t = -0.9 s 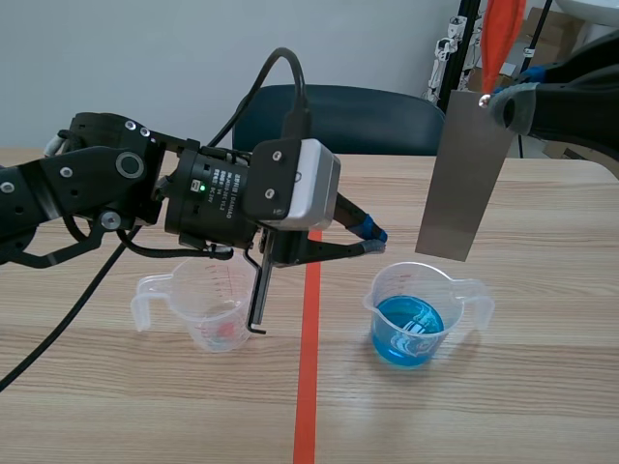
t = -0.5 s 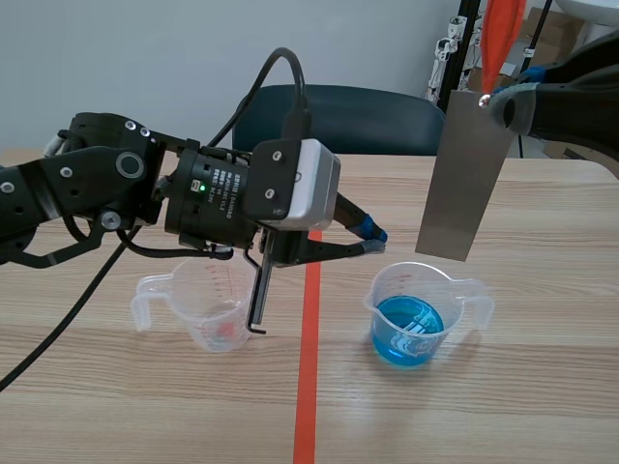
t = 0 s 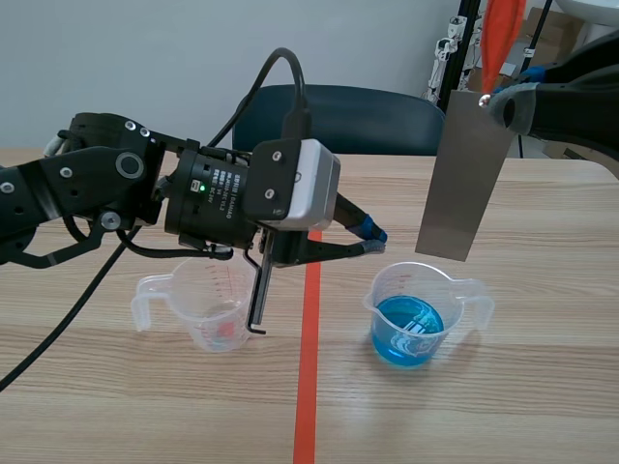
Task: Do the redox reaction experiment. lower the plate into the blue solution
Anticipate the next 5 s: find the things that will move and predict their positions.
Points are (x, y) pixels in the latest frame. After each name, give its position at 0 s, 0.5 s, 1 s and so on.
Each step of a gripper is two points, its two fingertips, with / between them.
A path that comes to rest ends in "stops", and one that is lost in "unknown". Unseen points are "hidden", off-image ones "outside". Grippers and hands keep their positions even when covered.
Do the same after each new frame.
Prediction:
metal plate with red clip: (472, 150) (472, 148) (472, 148) (467, 157) (444, 194) (427, 218) (409, 252) (398, 274) (397, 273) (420, 280) (431, 283)
robot's left gripper: (377, 246)/(377, 246) (346, 226)/(346, 226) (242, 278)/(242, 278) (152, 333)/(152, 333) (153, 399)/(153, 399) (146, 450)/(146, 450) outside outside (126, 423)/outside (124, 418)/outside (119, 406)/outside
robot's right gripper: (505, 96)/(505, 95) (505, 94)/(505, 93) (505, 94)/(505, 93) (505, 95)/(505, 94) (474, 150)/(474, 149) (454, 180)/(454, 179) (431, 215)/(431, 214) (414, 242)/(414, 241) (412, 245)/(412, 244) (457, 257)/(457, 257) (456, 259)/(456, 259)

